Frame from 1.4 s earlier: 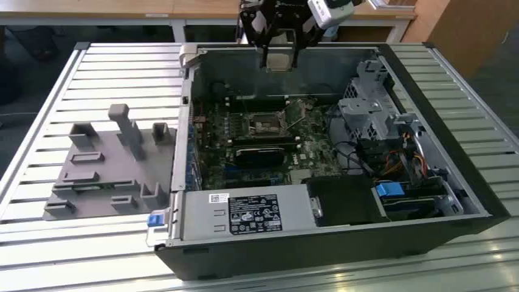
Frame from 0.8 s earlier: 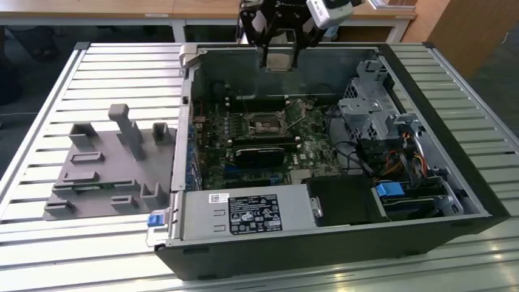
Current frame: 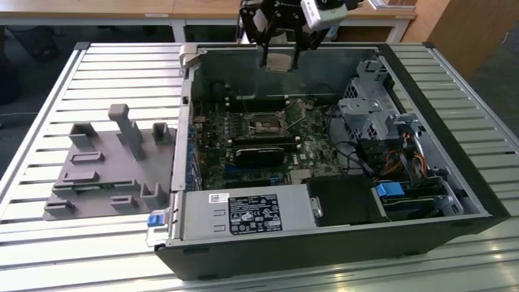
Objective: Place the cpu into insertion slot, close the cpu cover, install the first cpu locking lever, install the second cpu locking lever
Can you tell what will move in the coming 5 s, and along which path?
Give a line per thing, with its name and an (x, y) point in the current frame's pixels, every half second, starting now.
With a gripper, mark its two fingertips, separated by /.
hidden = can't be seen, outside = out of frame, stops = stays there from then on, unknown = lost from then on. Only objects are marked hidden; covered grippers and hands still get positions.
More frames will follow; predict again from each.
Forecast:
gripper: (291, 75)/(267, 72) (288, 75)/(264, 72) (287, 76)/(263, 72) (288, 77)/(264, 72) (288, 79)/(265, 72) (288, 80)/(266, 72) (289, 82)/(267, 73) (289, 83)/(268, 73) (289, 84)/(270, 73) stops

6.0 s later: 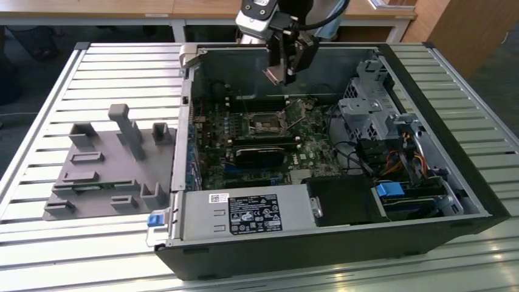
square silver CPU: (276, 74) (276, 75) (276, 76) (276, 77) (276, 78) (276, 80) (275, 81) (275, 83) (275, 85) (276, 88) (276, 90)
gripper: (288, 91)/(275, 76) (287, 93)/(276, 78) (287, 94)/(278, 79) (286, 96)/(279, 80) (285, 97)/(279, 81) (283, 97)/(278, 82) (282, 99)/(277, 83) (281, 101)/(277, 85) (281, 103)/(277, 88) stops

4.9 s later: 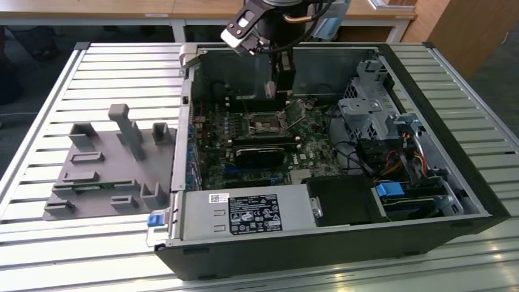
square silver CPU: (276, 89) (276, 91) (276, 92) (276, 94) (276, 96) (275, 98) (274, 100) (273, 103) (273, 105) (272, 108) (271, 110)
gripper: (280, 106)/(277, 91) (280, 108)/(277, 92) (280, 109)/(277, 93) (280, 110)/(277, 95) (279, 113)/(276, 97) (279, 114)/(275, 99) (278, 116)/(274, 101) (277, 118)/(273, 103) (275, 121)/(271, 106) (274, 123)/(271, 108) (274, 125)/(270, 110)

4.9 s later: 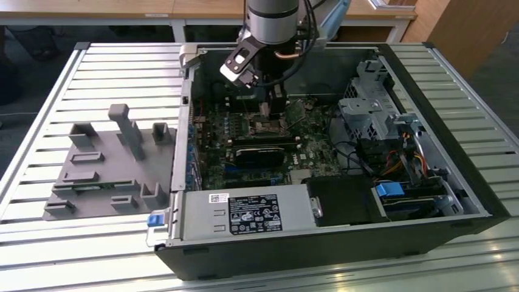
square silver CPU: (271, 109) (270, 112) (270, 114) (269, 116) (268, 118) (268, 119) (267, 121) stops
gripper: (274, 125)/(270, 110) (273, 126)/(270, 111) (273, 128)/(270, 113) (272, 130)/(269, 116) (270, 132)/(268, 117) (270, 133)/(267, 119) (269, 134)/(267, 120) stops

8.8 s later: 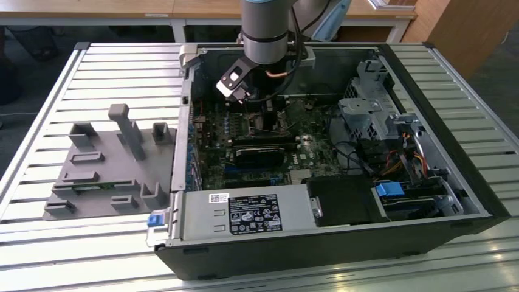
gripper: (268, 135)/(265, 119) (268, 133)/(266, 118) (267, 129)/(266, 122) (267, 126)/(267, 124) stops

